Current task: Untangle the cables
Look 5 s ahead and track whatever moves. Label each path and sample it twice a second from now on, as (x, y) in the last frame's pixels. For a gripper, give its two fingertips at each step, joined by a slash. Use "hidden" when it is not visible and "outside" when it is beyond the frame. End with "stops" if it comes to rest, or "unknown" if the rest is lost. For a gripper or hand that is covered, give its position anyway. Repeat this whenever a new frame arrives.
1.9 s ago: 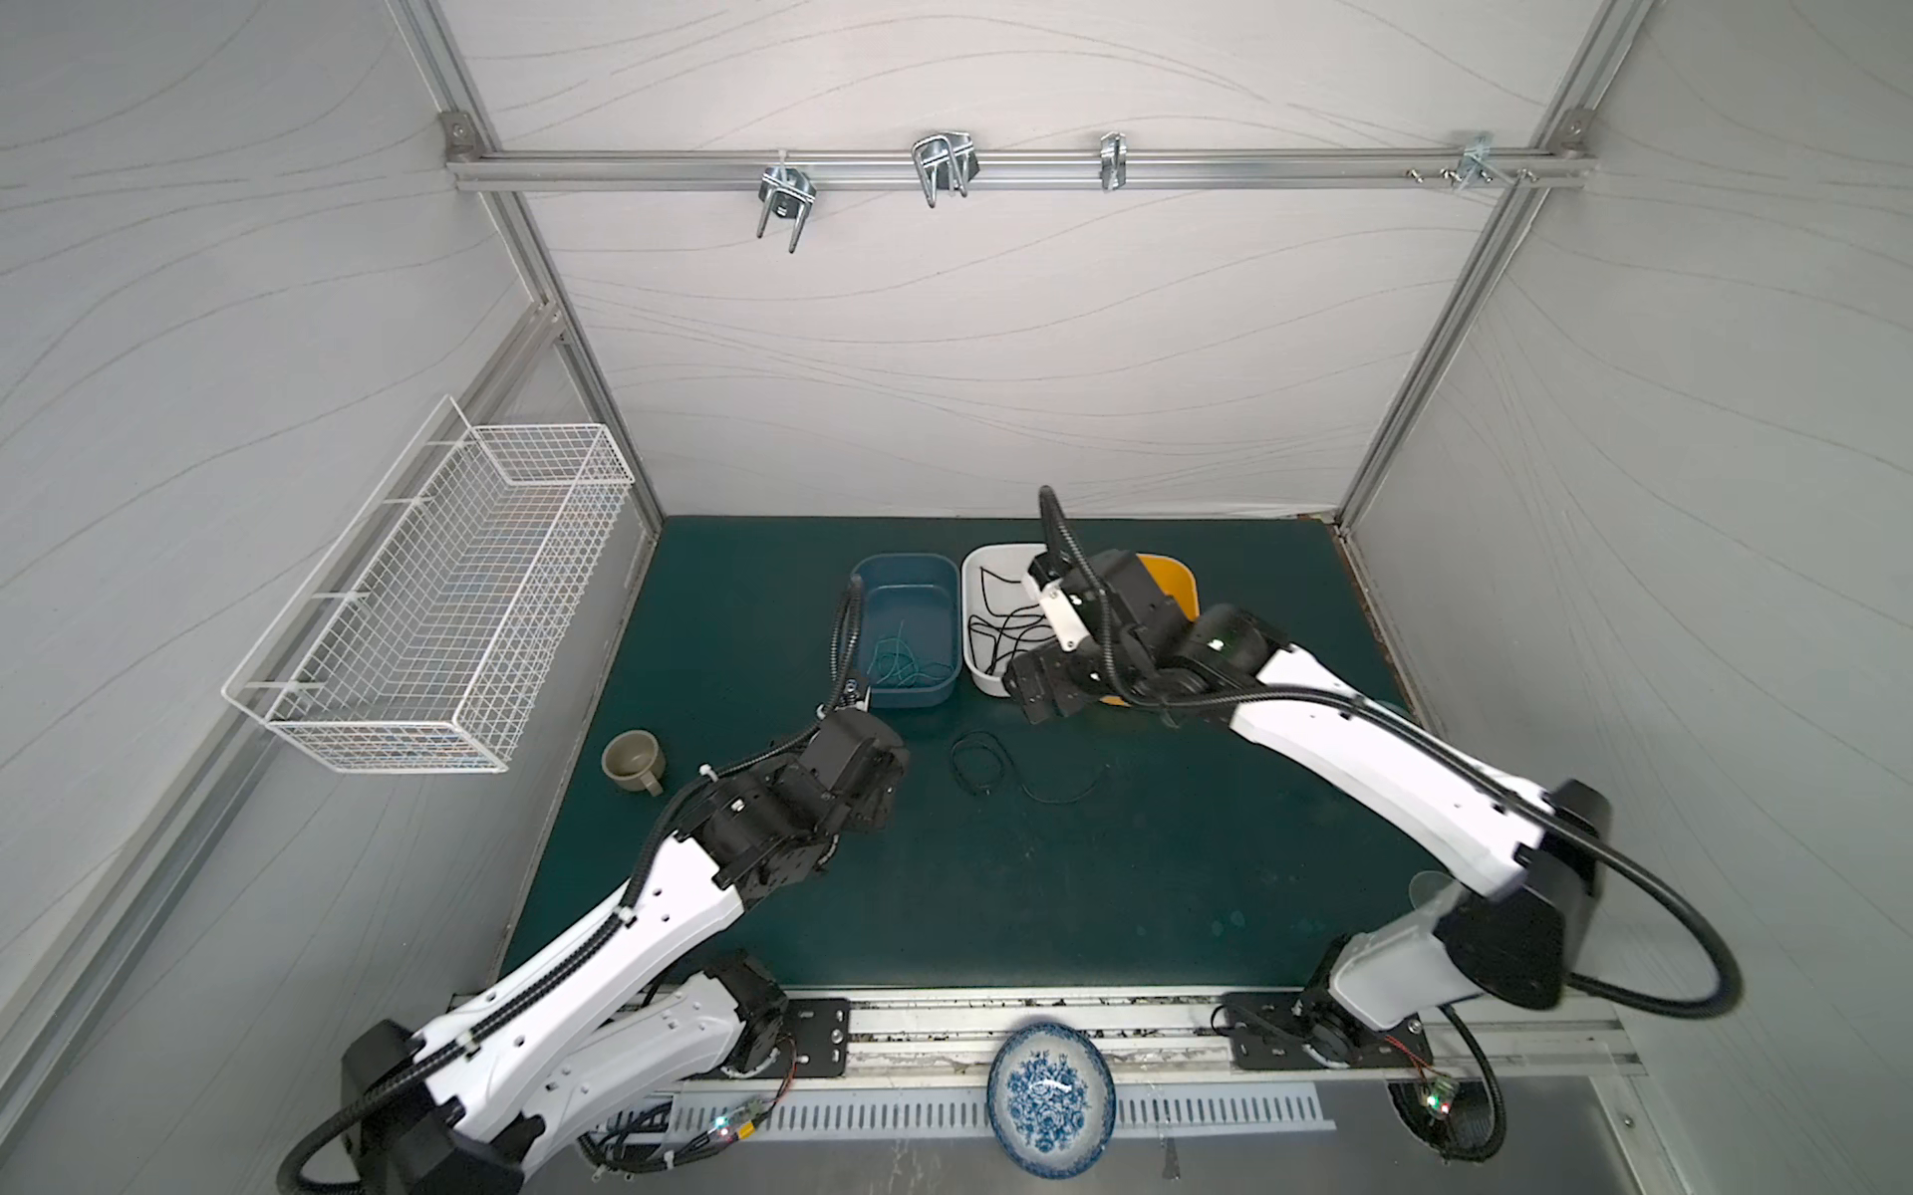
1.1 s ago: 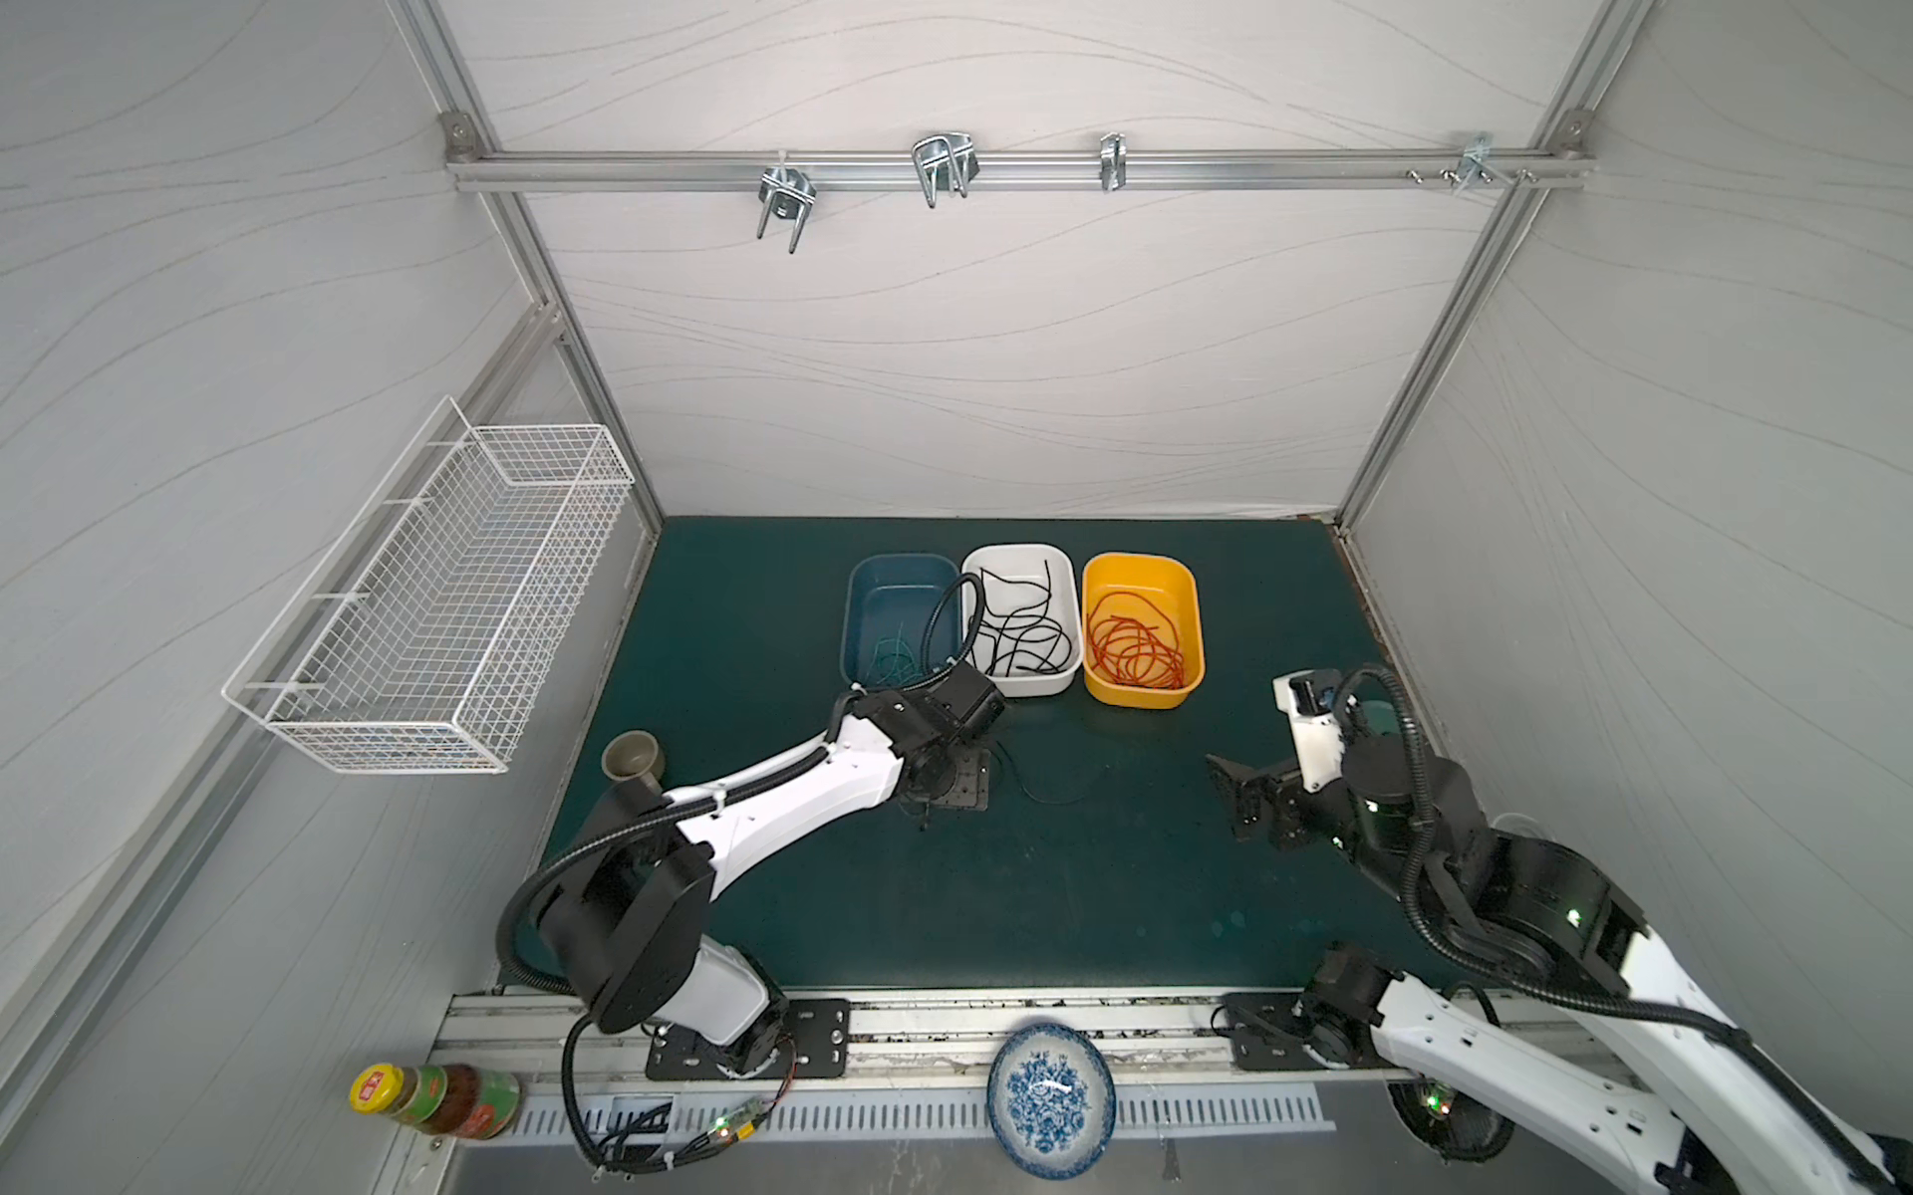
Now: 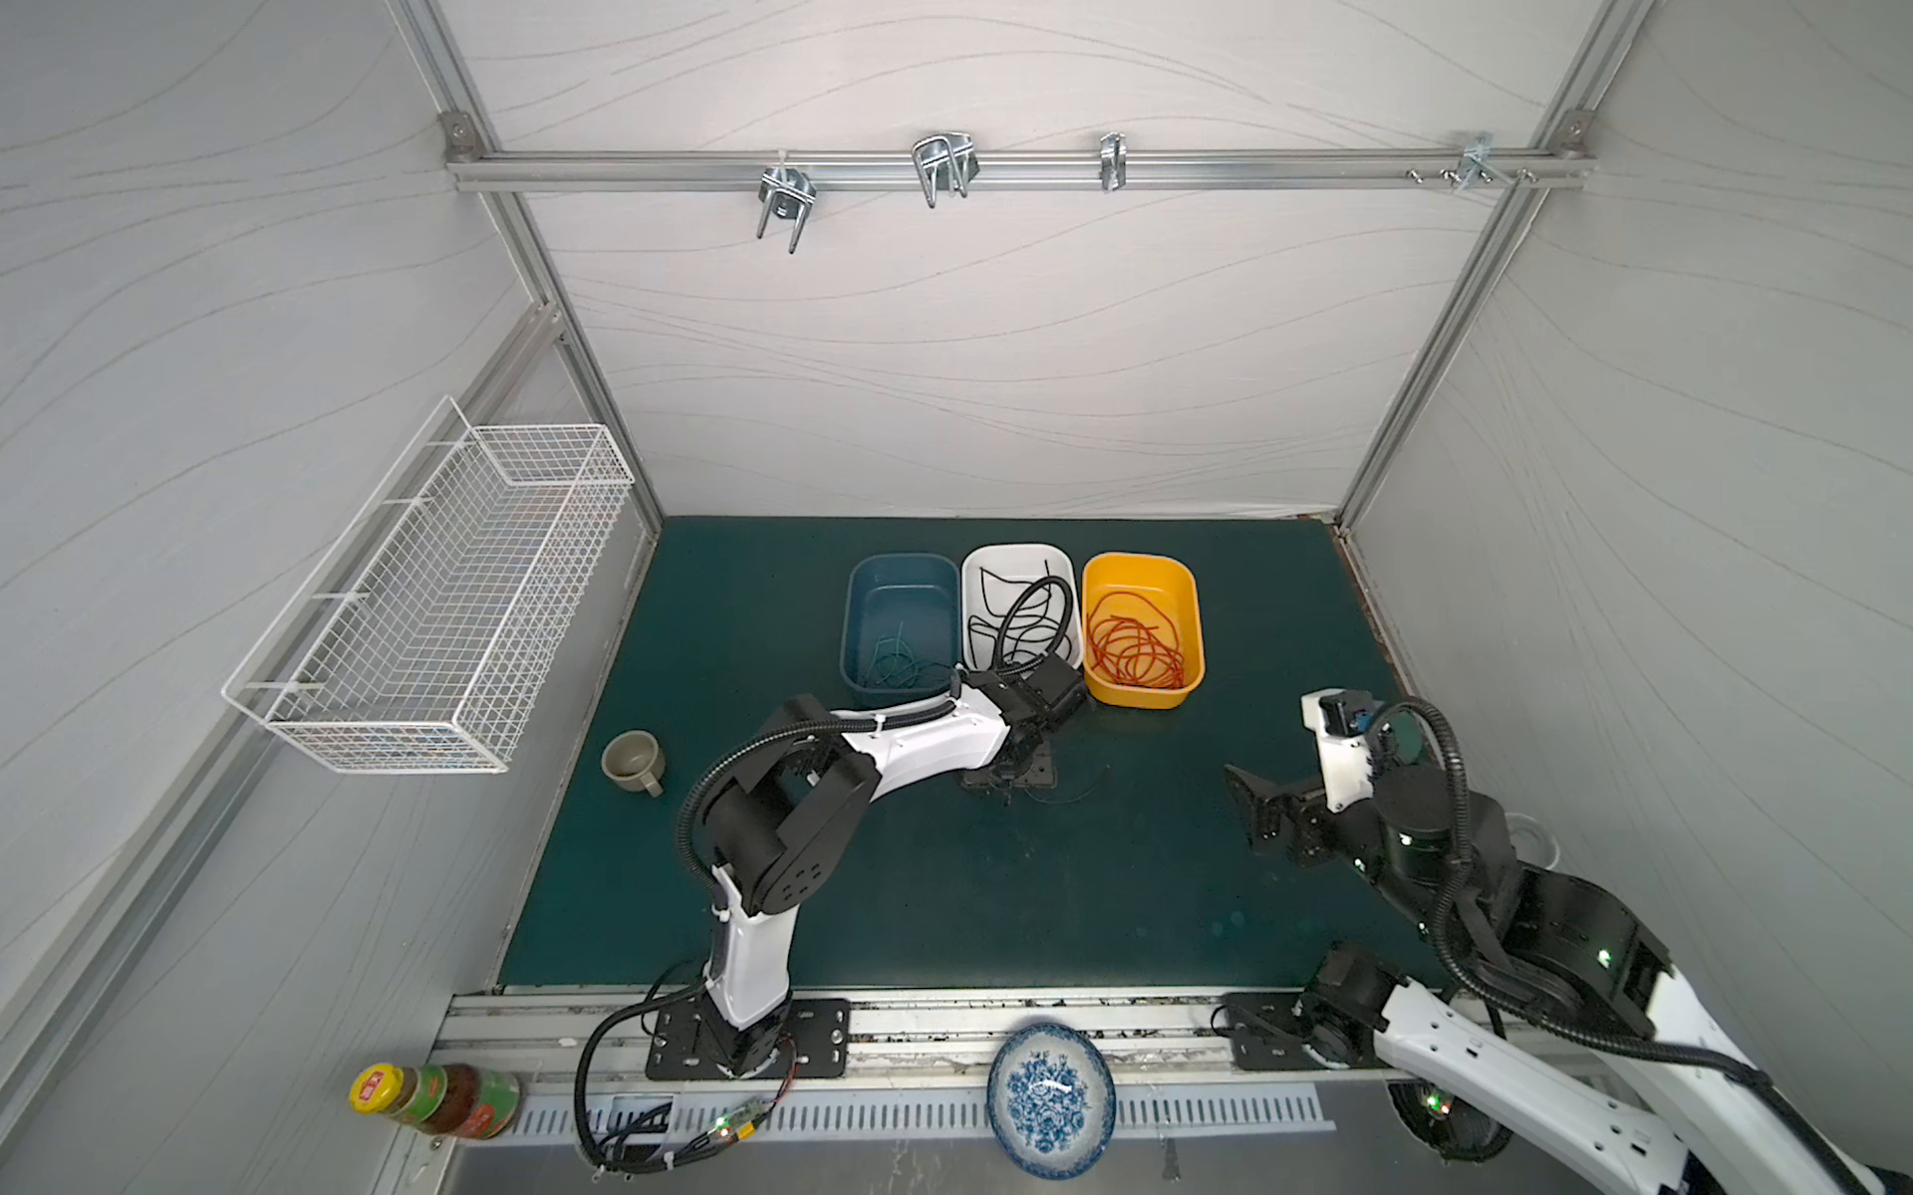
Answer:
thin black cable: (1010, 768) (1010, 768) (1010, 768) (1015, 768) (1020, 747) (989, 708) (1019, 663) (1028, 630) stops
left gripper: (995, 780)/(1043, 780) (1008, 780)/(1033, 780) (1013, 777)/(1026, 777) (1009, 767)/(1020, 767) (997, 741)/(1009, 742) (983, 705)/(995, 708) (1016, 654)/(1028, 657) (1019, 592)/(1031, 595) (1016, 595)/(1028, 596) (1013, 597)/(1025, 597) (1004, 610)/(1016, 609)

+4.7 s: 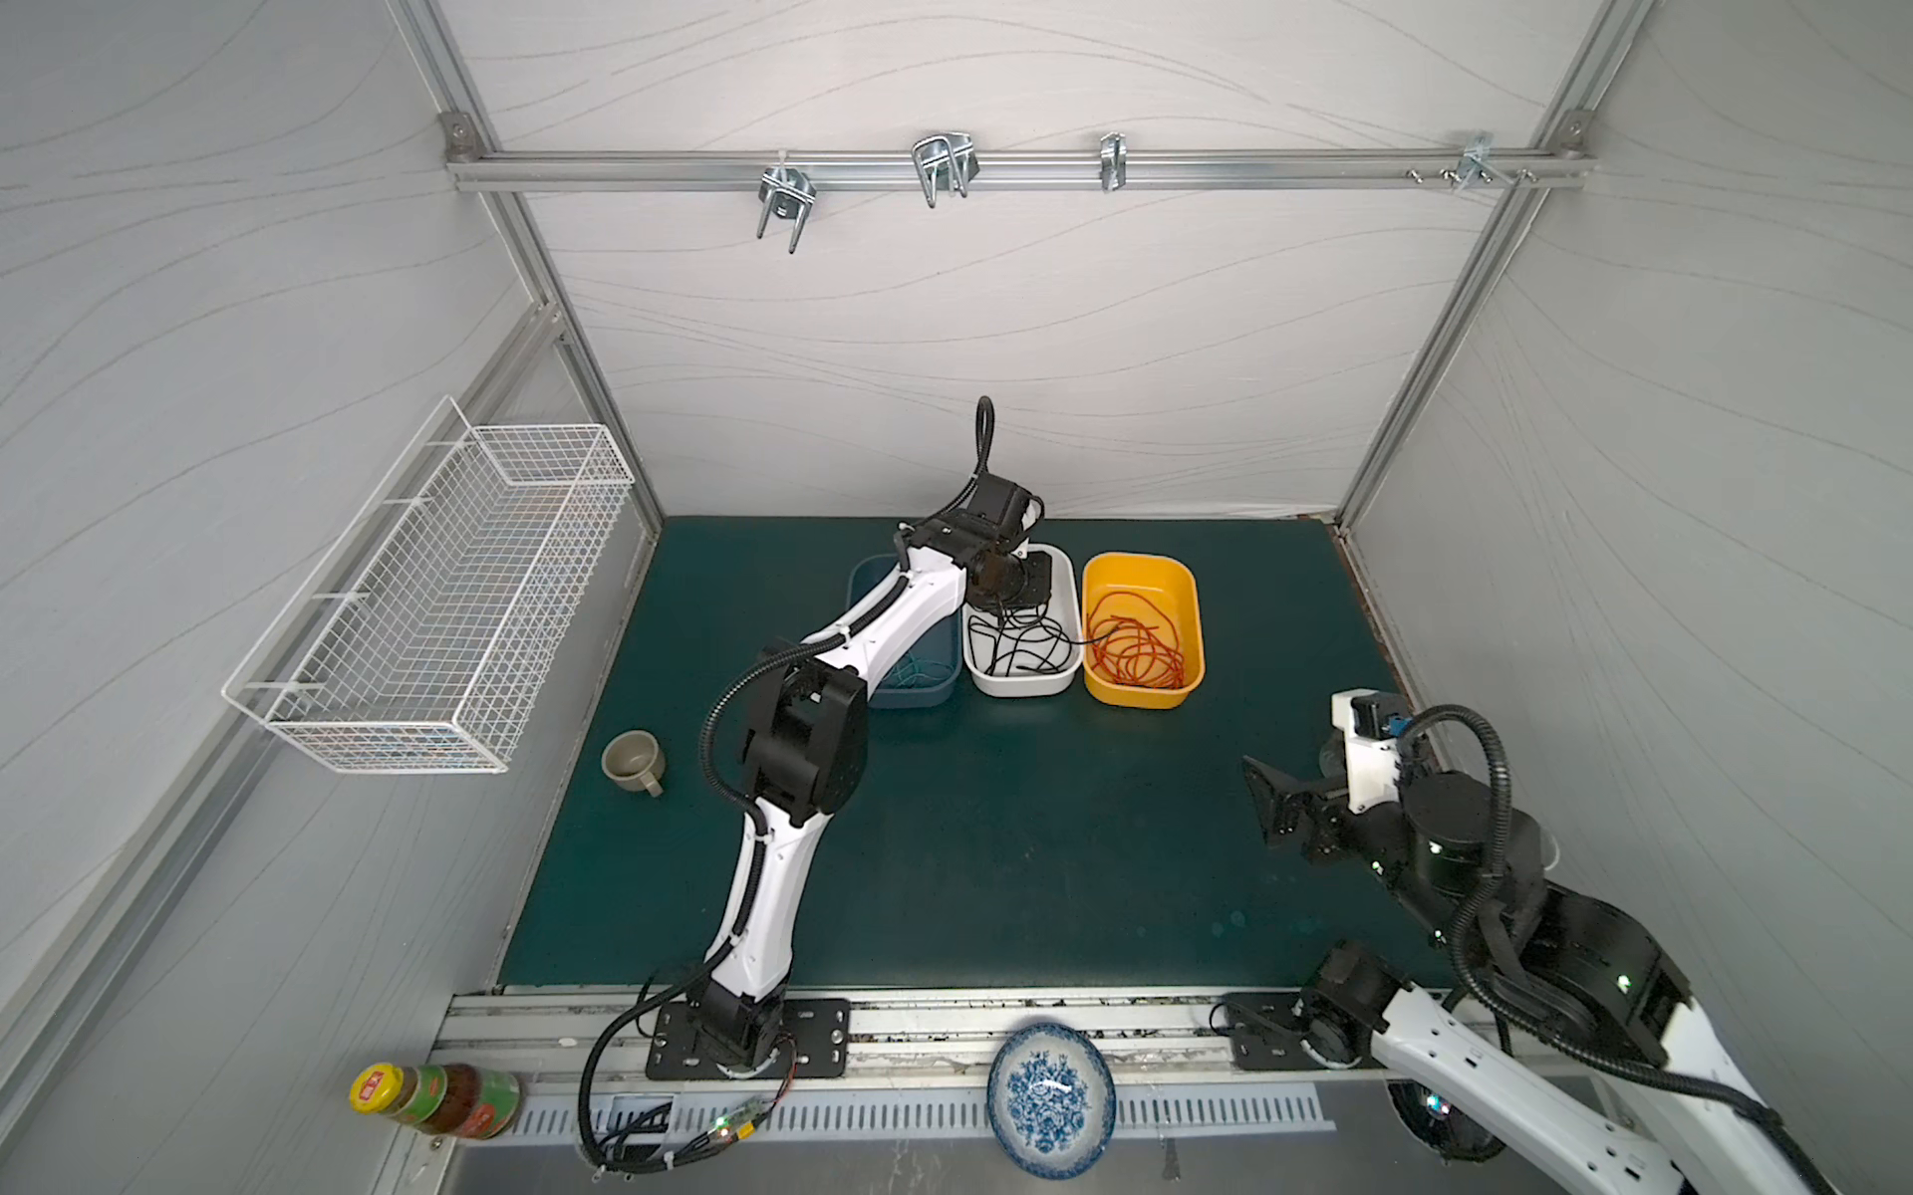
left gripper: (1013, 603)/(1025, 603) (998, 614)/(1010, 612) (984, 624)/(995, 621) (982, 626)/(997, 621) (984, 624)/(1009, 616) (992, 597)/(1027, 589) (1001, 556)/(1046, 550) (980, 630)/(1022, 618) (877, 697)/(916, 688) (797, 731)/(869, 728) (729, 743)/(848, 737)
right gripper: (1243, 759)/(1267, 836) (1240, 759)/(1264, 835) (1238, 759)/(1261, 834) (1238, 757)/(1261, 834) (1236, 756)/(1260, 834) (1232, 756)/(1256, 834) (1229, 756)/(1252, 834) (1225, 759)/(1249, 834) (1226, 755)/(1248, 828) (1223, 741)/(1233, 808) (1240, 708)/(1234, 760)

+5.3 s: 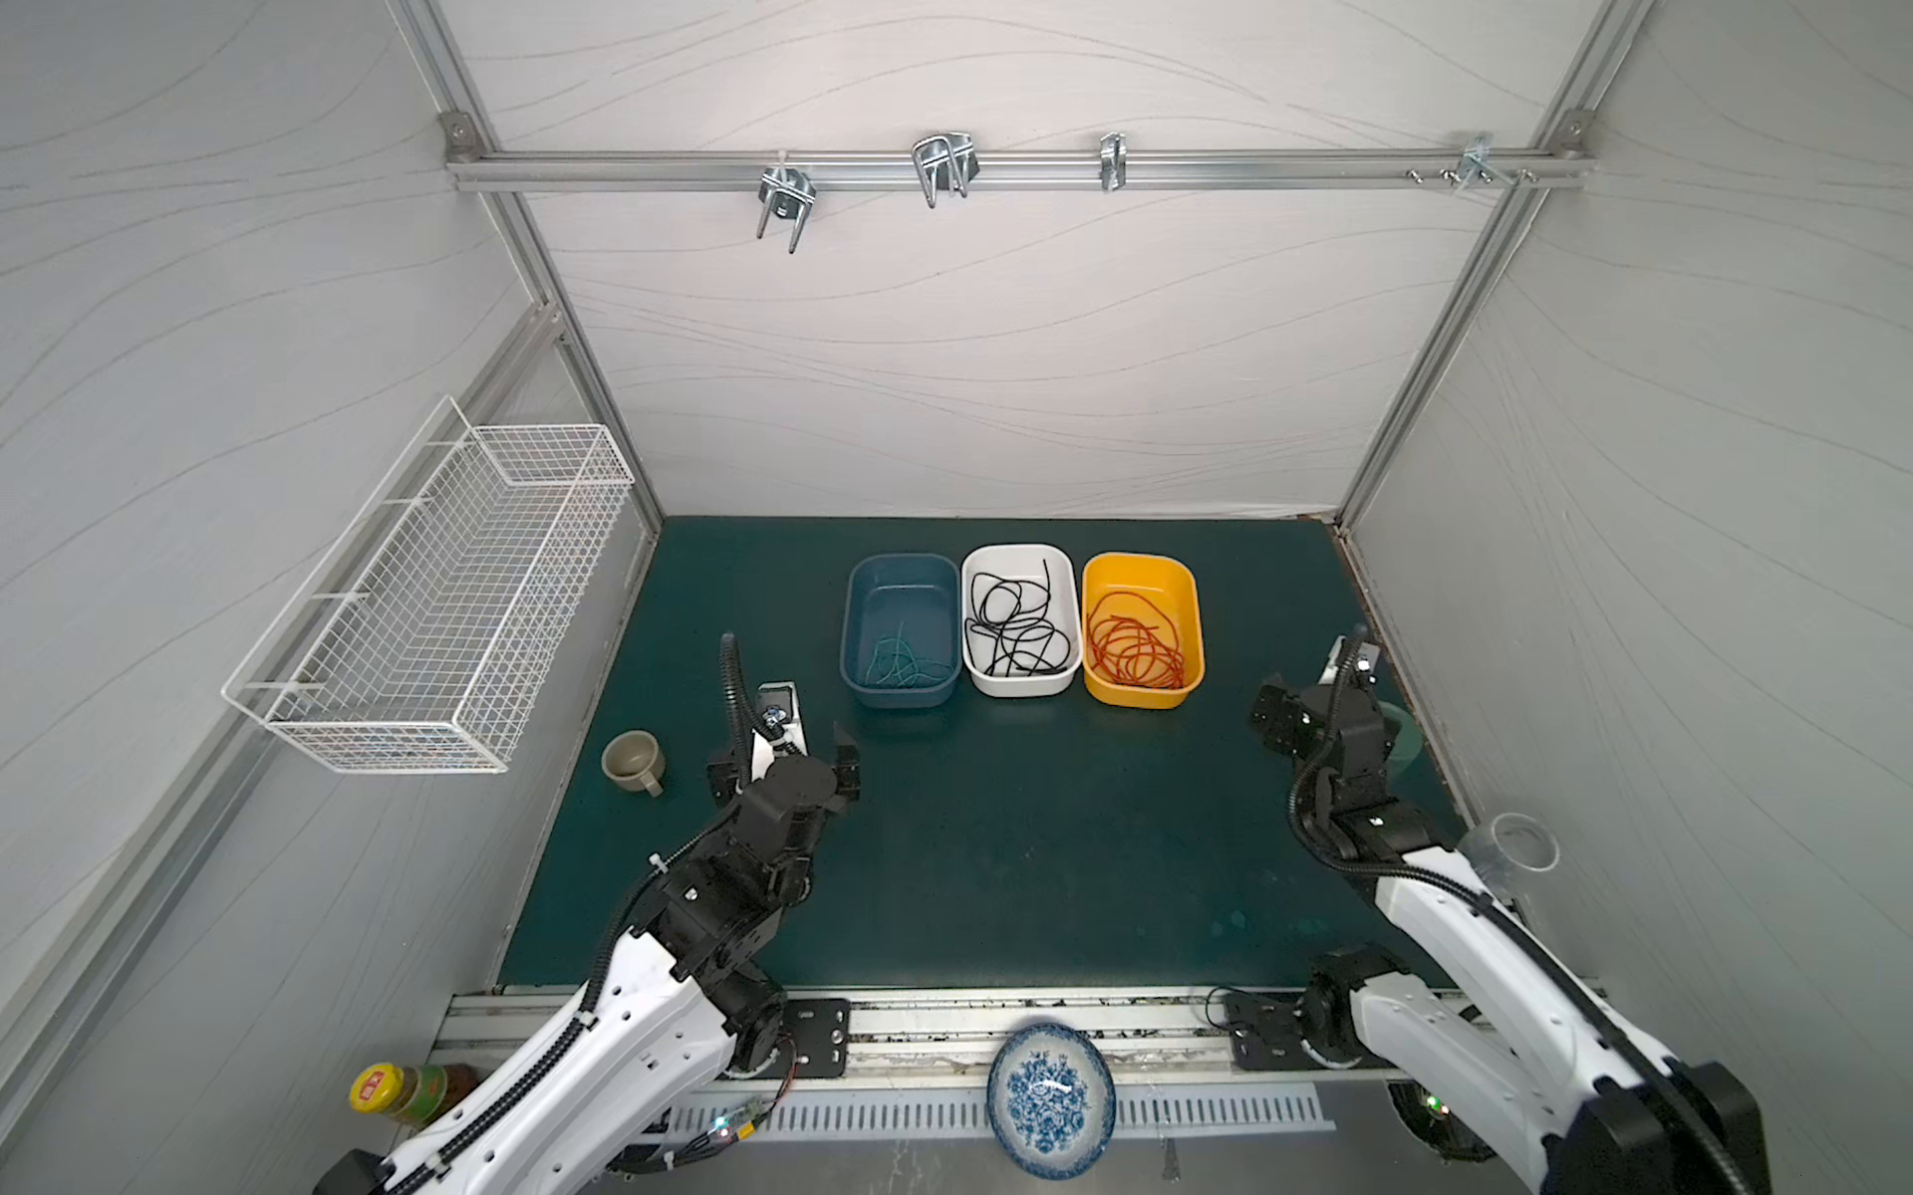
left gripper: (720, 756)/(846, 744) (721, 764)/(849, 747) (724, 762)/(852, 747) (724, 761)/(852, 745) (714, 756)/(837, 734) (705, 747)/(821, 719) (700, 716)/(802, 683) (713, 714)/(815, 687) stops
right gripper: (1267, 684)/(1252, 726) (1241, 669)/(1235, 710) (1228, 663)/(1222, 701) (1213, 686)/(1211, 722) stops

